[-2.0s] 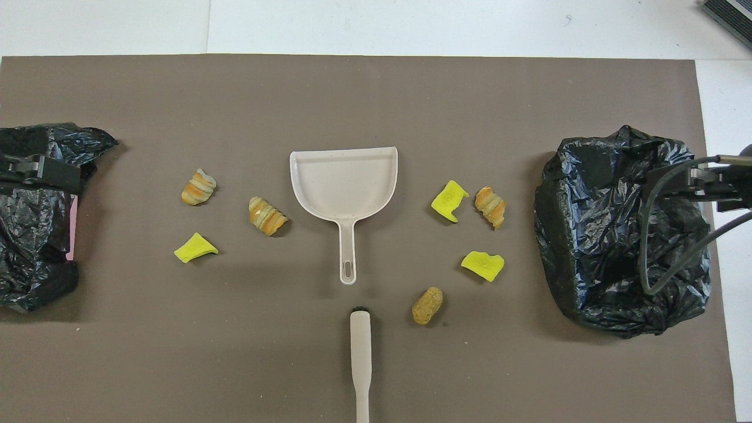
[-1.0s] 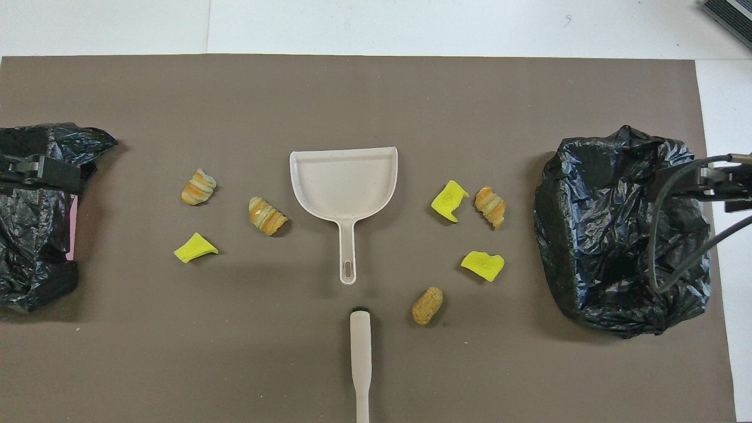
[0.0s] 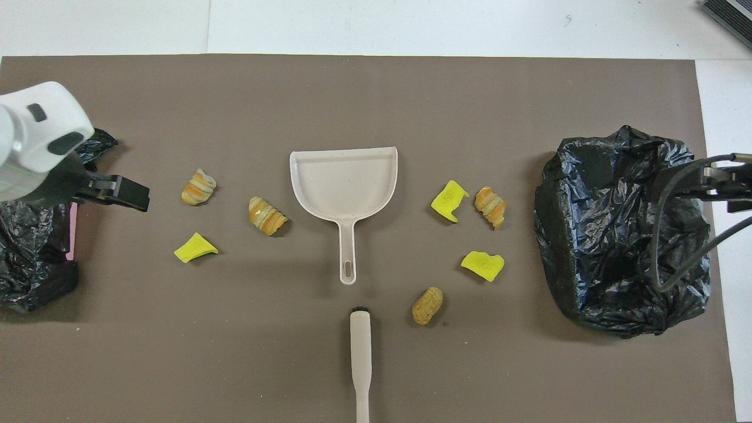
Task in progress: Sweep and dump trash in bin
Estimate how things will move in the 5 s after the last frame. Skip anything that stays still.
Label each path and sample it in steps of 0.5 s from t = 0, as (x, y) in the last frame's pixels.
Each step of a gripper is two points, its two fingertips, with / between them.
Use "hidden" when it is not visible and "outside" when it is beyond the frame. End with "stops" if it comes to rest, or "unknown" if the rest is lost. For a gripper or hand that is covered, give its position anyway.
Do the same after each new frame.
beige dustpan: (344, 200) (344, 200) (344, 200) (344, 200) (344, 200) (344, 200) (344, 200) (345, 199) (349, 194) (356, 184) (359, 186)
beige hand brush: (361, 374) (361, 374) (361, 374) (361, 374) (361, 374) (361, 374) (358, 370) (337, 356) (292, 333) (262, 314) (224, 294)
robot's left gripper: (225, 242)/(175, 223) (298, 304)/(254, 281) (355, 369)/(311, 350) outside/(337, 407) outside/(338, 414) (385, 422)/(342, 411) (372, 415)/(356, 411) (346, 386)/(333, 385) (297, 357)/(284, 359) (247, 319)/(234, 323) (180, 282)/(168, 289)
robot's right gripper: (726, 208)/(656, 198) (638, 190)/(574, 185) (505, 182)/(451, 177) (427, 196)/(379, 192) (380, 212)/(336, 211) (366, 223)/(322, 224) (368, 224)/(331, 227) (361, 227)/(338, 228) (357, 226)/(342, 227) (380, 209)/(365, 214) (396, 209)/(386, 220)

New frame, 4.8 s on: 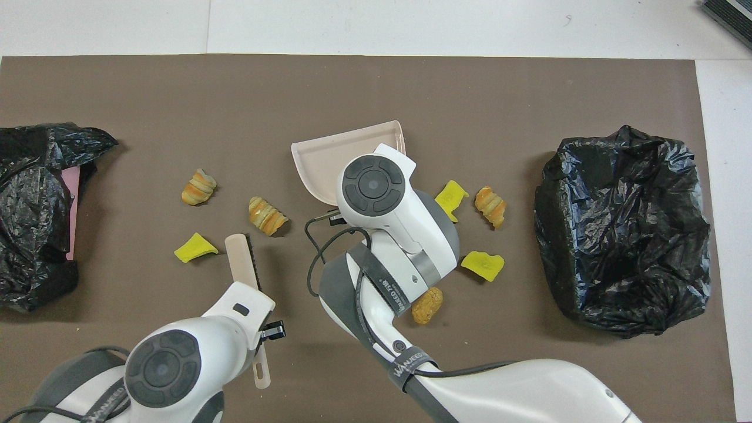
beige dustpan: (358, 180) (361, 194) (359, 203) (354, 214) (349, 223) stops
beige hand brush: (249, 307) (190, 278) (172, 262) (183, 242) (184, 225) (221, 220) (279, 236) (278, 235) (243, 214) (236, 175) (247, 208)
striped toy croissant: (199, 187) (199, 187) (199, 187) (209, 181) (219, 174) (240, 167) (295, 167) (291, 173) (291, 173) (291, 173) (298, 192)
striped toy croissant: (267, 216) (267, 216) (267, 216) (270, 215) (273, 214) (282, 213) (317, 207) (347, 210) stops
yellow-green sponge scrap: (195, 247) (195, 247) (204, 243) (217, 226) (217, 210) (249, 209) (305, 220) (336, 237) stops
robot's left gripper: (206, 296)/(193, 302) (177, 284)/(165, 291) (218, 270)/(207, 277) (226, 255)/(215, 261) (195, 249)/(182, 253) (237, 245)/(225, 246) (273, 265)/(262, 259) (265, 267)/(256, 259) (216, 233)/(206, 225) (213, 201)/(204, 192) (229, 229)/(221, 219)
robot's right gripper: (394, 208)/(380, 216) (404, 205)/(397, 219) (397, 212)/(393, 227) (392, 218)/(389, 233) (389, 222)/(387, 236) stops

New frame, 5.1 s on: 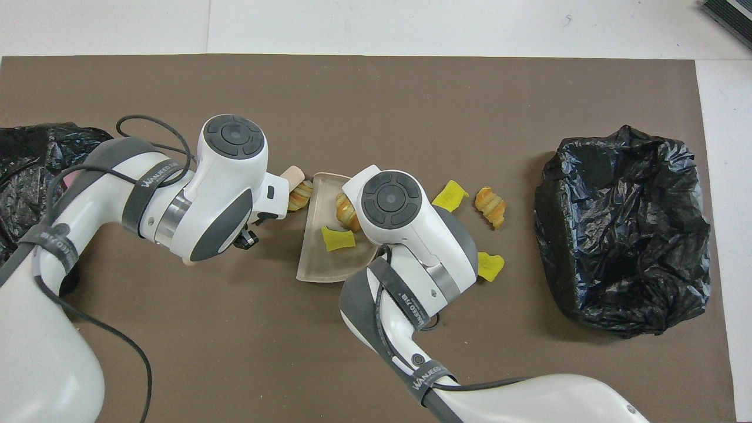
beige dustpan: (350, 228) (350, 228) (350, 228) (363, 220) (517, 192) (617, 208) (646, 224) (657, 232) (663, 224) stops
beige hand brush: (249, 213) (285, 251) (279, 248) (254, 238) (287, 320) (305, 354) (312, 361) (318, 361) stops
striped toy croissant: (298, 195) (324, 209) (323, 212) (331, 203) (476, 170) (577, 182) (612, 196) (598, 189) (587, 181) stops
striped toy croissant: (349, 211) (349, 211) (349, 211) (361, 203) (517, 176) (620, 194) (654, 212) (655, 212) (658, 200) (660, 195) (638, 182)
yellow-green sponge scrap: (337, 239) (338, 240) (338, 240) (349, 230) (498, 205) (596, 217) (627, 233) (633, 234) (632, 216) (633, 210) (636, 210)
robot's left gripper: (231, 240)/(223, 231) (278, 287)/(269, 282) (255, 267)/(244, 263) (259, 286)/(246, 285) (296, 351)/(282, 351) (316, 384)/(302, 386) (330, 381)/(289, 384) (327, 361)/(280, 367) (289, 282)/(243, 295) (233, 232)/(185, 243) (179, 193)/(126, 202)
robot's right gripper: (391, 226)/(389, 241) (391, 227)/(389, 241) (392, 225)/(390, 240) (469, 196)/(467, 213) (576, 191)/(574, 208) (679, 217)/(673, 234) (721, 251)/(713, 265) (733, 260)/(722, 272) (739, 237)/(728, 249) (740, 231)/(729, 243) (744, 239)/(732, 250)

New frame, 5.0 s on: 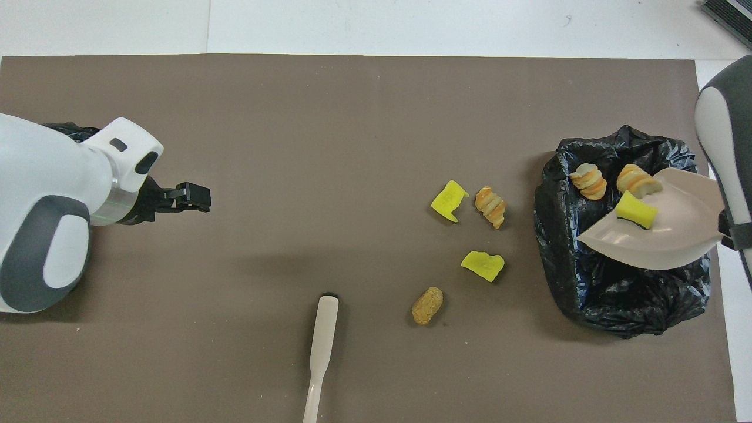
beige dustpan: (665, 221) (667, 235) (654, 225) (535, 146) (465, 118) (386, 131) (322, 162) (305, 187) (305, 205) (305, 213) (305, 213)
striped toy croissant: (638, 182) (622, 182) (622, 182) hidden hidden (622, 182) stops
yellow-green sponge scrap: (636, 210) (621, 213) (611, 211) hidden hidden (590, 211) stops
robot's left gripper: (179, 193)/(126, 202) (84, 189)/(23, 196) (76, 206)/(9, 209) (86, 217)/(20, 220) (98, 221)/(34, 223) (86, 219)/(21, 222) stops
robot's right gripper: (744, 239)/(732, 250) (748, 244)/(735, 255) (721, 208)/(707, 222) (588, 156)/(571, 169) (468, 165)/(448, 172) (384, 173)/(365, 175) (333, 197)/(316, 197) (311, 237)/(296, 236) (312, 246)/(297, 246) (332, 231)/(288, 227) (332, 275)/(285, 264)

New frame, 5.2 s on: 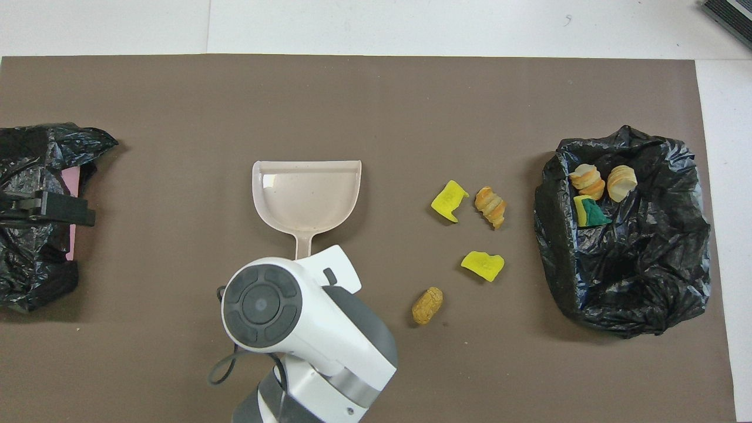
beige dustpan: (305, 213) (305, 213) (305, 213) (305, 213) (305, 213) (305, 213) (305, 213) (305, 213) (305, 213) (304, 209) (296, 186)
beige hand brush: (321, 361) (321, 361) (321, 361) (321, 361) (321, 361) (323, 362) (341, 357) (417, 349) (430, 343) (412, 319) (403, 264)
brown toy nugget: (428, 305) (428, 305) (428, 305) (428, 305) (428, 305) (428, 305) (428, 305) (428, 305) (426, 303) (416, 284) (394, 238)
robot's left gripper: (89, 217)/(25, 219) (97, 210)/(33, 212) (106, 198)/(41, 197) (108, 196)/(44, 194) (117, 197)/(55, 193) (203, 191)/(148, 186) (280, 220)/(231, 217) (329, 253)/(283, 253) (329, 264)/(285, 263) (311, 265)/(296, 265) (288, 242)/(273, 240)
robot's right gripper: (329, 314)/(281, 301) (329, 384)/(283, 370) (334, 404)/(291, 389) (333, 406)/(295, 393) (321, 403)/(301, 397) (315, 401)/(303, 397) (344, 385)/(332, 379) (409, 381)/(398, 372) (410, 380)/(400, 371) (394, 351)/(385, 342) (376, 286)/(368, 276)

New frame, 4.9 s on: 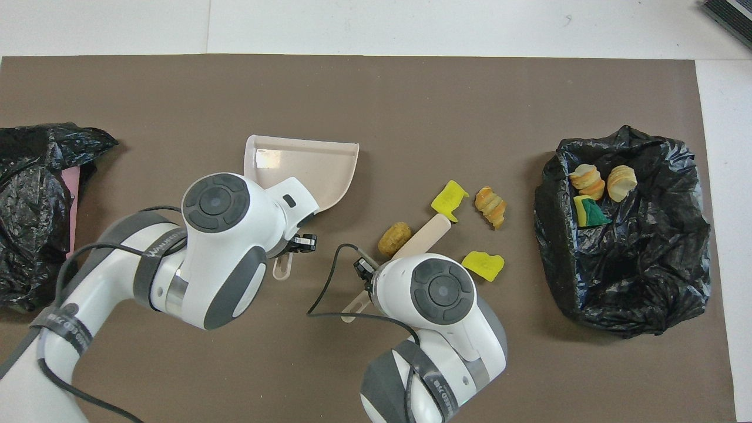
beige dustpan: (298, 189) (282, 168) (268, 183) (266, 206) (288, 227) (316, 233) (323, 231) stops
beige hand brush: (399, 266) (424, 257) (449, 285) (476, 302) (497, 313) (426, 283) (373, 285) (364, 291) (389, 271) (445, 243) (512, 219)
brown toy nugget: (395, 239) (390, 235) (390, 235) (390, 235) (390, 235) (384, 235) (365, 236) (339, 240) (341, 237) stops
yellow sponge scrap: (483, 266) hidden hidden hidden (483, 266) (434, 239) (384, 236) (356, 247) hidden (382, 235) (382, 235)
robot's left gripper: (297, 247)/(282, 245) (242, 229)/(230, 220) (197, 230)/(191, 216) (214, 242)/(211, 226) (238, 246)/(237, 230) (251, 248)/(250, 233) (265, 249)/(263, 234) stops
robot's right gripper: (379, 295)/(370, 286) (401, 284)/(392, 274) (444, 323)/(433, 314) (479, 346)/(467, 339) (478, 330)/(466, 324) (417, 306)/(407, 299) (351, 324)/(340, 319) (353, 333)/(340, 330) (396, 310)/(383, 310) (453, 275)/(440, 275) (513, 248)/(500, 250)

